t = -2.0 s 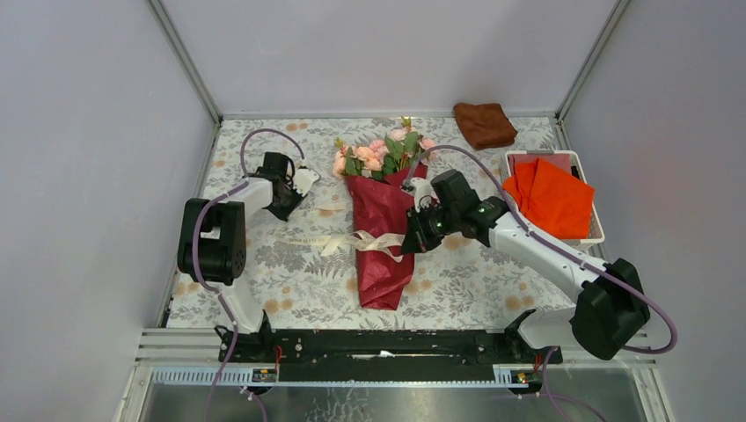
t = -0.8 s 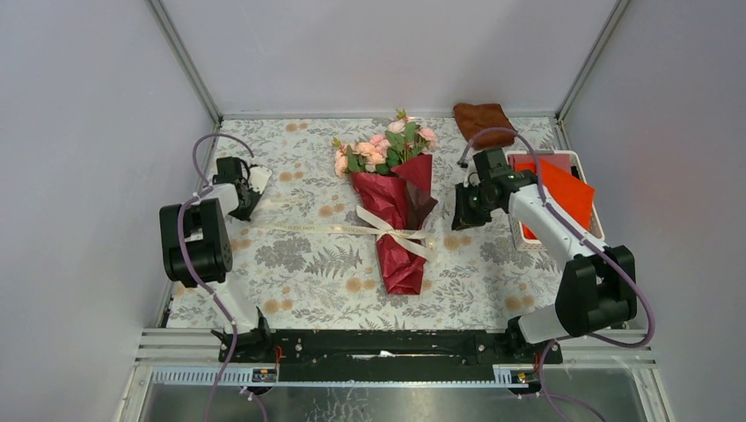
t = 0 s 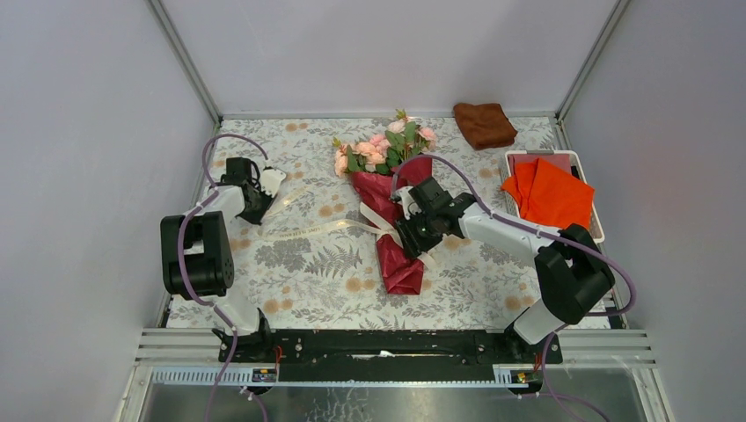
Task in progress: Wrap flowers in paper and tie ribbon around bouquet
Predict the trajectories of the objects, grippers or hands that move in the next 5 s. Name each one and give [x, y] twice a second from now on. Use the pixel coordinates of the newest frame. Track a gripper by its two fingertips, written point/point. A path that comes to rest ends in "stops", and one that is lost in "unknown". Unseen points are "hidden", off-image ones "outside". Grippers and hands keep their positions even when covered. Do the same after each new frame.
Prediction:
cream ribbon: [360, 226] [360, 226] [365, 223] [370, 220] [373, 218] [373, 219] [373, 219] [373, 220] stops
robot's left gripper: [259, 219]/[259, 219] [260, 219]/[260, 219] [265, 214]/[265, 214] [307, 200]/[320, 222] [376, 180]/[382, 209] [401, 185]/[404, 192] [400, 184]/[400, 184] [398, 183]/[398, 183] [395, 190]/[395, 190] [394, 193]/[394, 193] [379, 192]/[386, 213]
robot's right gripper: [406, 256]/[416, 249] [416, 247]/[416, 247] [399, 216]/[399, 216] [390, 157]/[390, 157] [374, 144]/[374, 144] [379, 152]/[379, 152] [397, 223]/[400, 222] [397, 268]/[399, 268] [382, 222]/[402, 200] [385, 204]/[397, 192] [390, 191]/[390, 191]

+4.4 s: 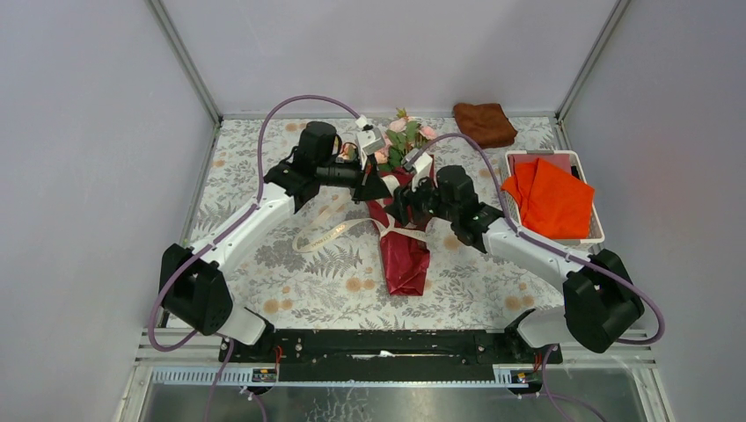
flower bouquet in red paper: [394, 199] [394, 199] [394, 199] [394, 199] [394, 199] [391, 197] [386, 192] [380, 187] stops
cream ribbon: [373, 223] [378, 221] [383, 220] [388, 219] [388, 216] [386, 213] [384, 211] [381, 208] [388, 218] [399, 228] [397, 228]
robot's left gripper: [394, 192]/[394, 192] [386, 193]/[391, 205] [303, 233]/[310, 261] [298, 231]/[299, 253] [300, 240]/[300, 240] [230, 223]/[230, 223] [211, 226]/[211, 226] [286, 185]/[286, 185] [351, 149]/[351, 149] [344, 165]/[344, 165] [328, 165]/[328, 165]
robot's right gripper: [384, 208]/[398, 195] [387, 192]/[387, 192] [394, 182]/[394, 182] [394, 174]/[394, 174] [392, 168]/[392, 168] [534, 141]/[534, 141] [544, 157]/[544, 157] [432, 175]/[432, 175] [430, 227]/[453, 224] [366, 226]/[384, 203] [343, 215]/[352, 203]

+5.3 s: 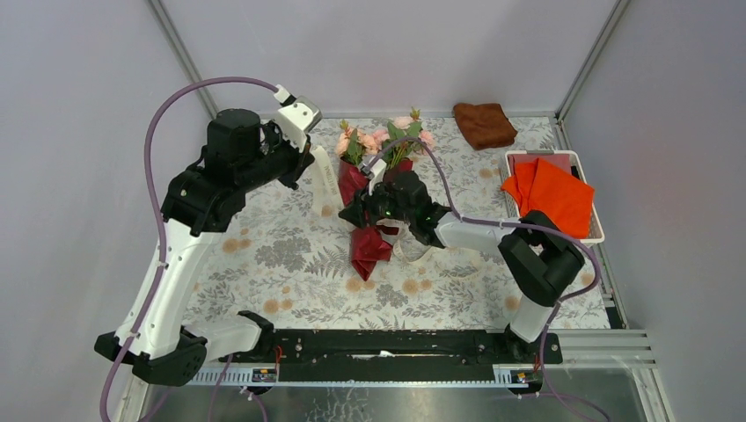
cream ribbon: [394, 226] [394, 226] [403, 235] [405, 240] [406, 241] [409, 244] [413, 247] [414, 246] [410, 240] [394, 224] [376, 208]
robot's left gripper: [315, 157]/[315, 157] [312, 154]/[312, 154] [297, 219]/[314, 243] [333, 228]/[346, 255] [353, 207]/[364, 232] [367, 215]/[368, 223] [370, 225]/[370, 225] [373, 227]/[373, 227] stops
robot's right gripper: [339, 214]/[347, 205] [333, 211]/[335, 208] [346, 206]/[346, 206] [349, 216]/[349, 216] [350, 223]/[350, 223] [350, 228]/[350, 228] [361, 227]/[368, 220] [464, 243]/[489, 247] [470, 270]/[470, 270] [350, 163]/[350, 163] [327, 175]/[338, 172]

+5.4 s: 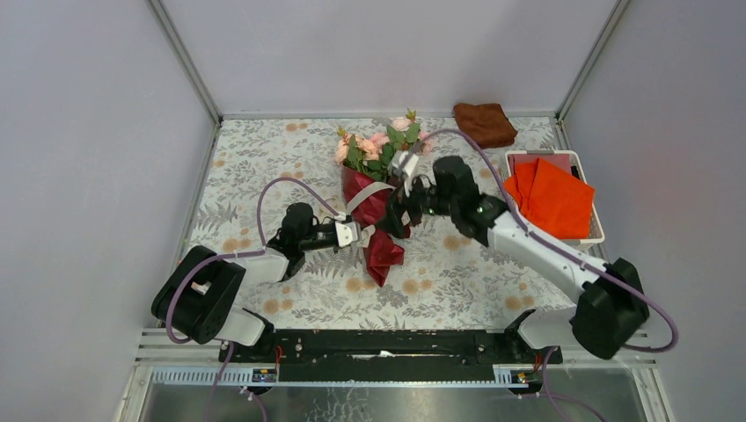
cream ribbon: [368, 215] [366, 217] [364, 217] [358, 220] [359, 223] [359, 227] [360, 229] [362, 245] [376, 262] [394, 263] [398, 259]
robot's left gripper: [371, 230]/[371, 230] [371, 230]/[371, 230] [371, 230]/[371, 230] [346, 187]/[350, 206] [351, 206]/[351, 211] [346, 209]/[346, 209] [330, 269]/[330, 269] [345, 310]/[345, 310] [420, 301]/[420, 301] [418, 268]/[414, 295] [348, 214]/[363, 237]
robot's right gripper: [375, 223]/[388, 198] [360, 245]/[364, 221] [364, 233]/[364, 233] [371, 225]/[371, 225] [373, 226]/[373, 226] [376, 222]/[376, 222] [372, 213]/[372, 213] [367, 207]/[367, 207] [368, 204]/[368, 204] stops

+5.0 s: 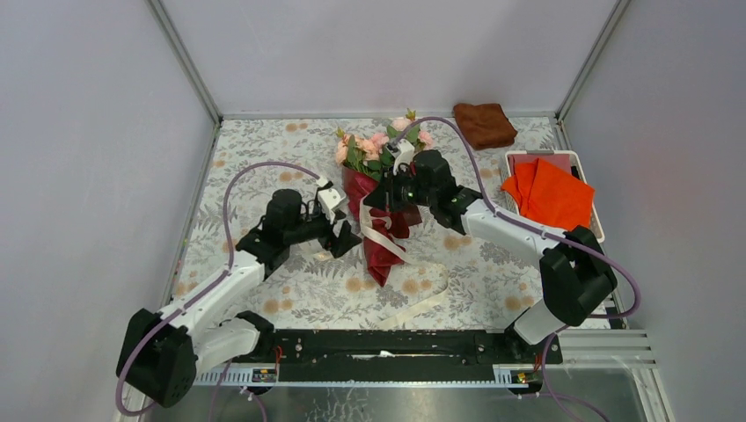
robot's left gripper: [348, 216]/[364, 239] [372, 217]/[372, 218] [367, 219]/[367, 219] [366, 217]/[366, 217] [365, 216]/[365, 216] [365, 216]/[365, 216] [360, 211]/[360, 211] [354, 210]/[359, 214] [327, 207]/[349, 219] [362, 223]/[365, 247] [373, 239]/[373, 239]
robot's right gripper: [364, 201]/[364, 201] [360, 207]/[360, 207] [376, 208]/[384, 202] [375, 219]/[380, 213] [371, 218]/[375, 208] [376, 222]/[377, 220] [383, 219]/[383, 219] [376, 220]/[376, 220] stops

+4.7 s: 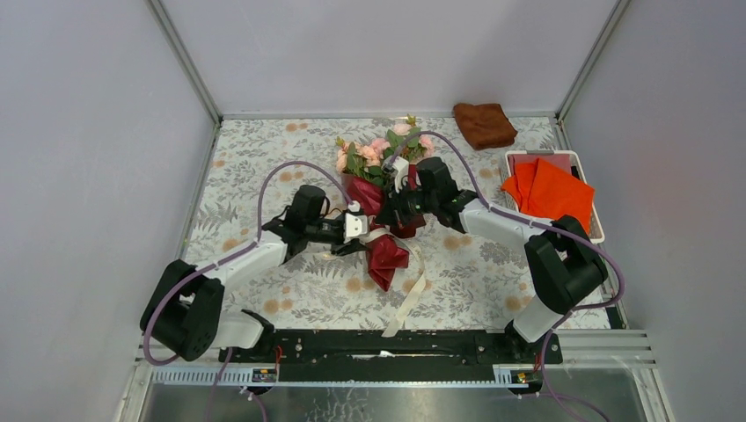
robot's left gripper: [370, 235]/[370, 248] [375, 226]/[375, 226] [378, 227]/[378, 227] [378, 225]/[378, 225] [377, 226]/[377, 226] [374, 226]/[374, 226] [373, 225]/[373, 225] [374, 223]/[374, 223] [350, 217]/[351, 249] [346, 229]/[348, 242] [347, 233]/[347, 234]

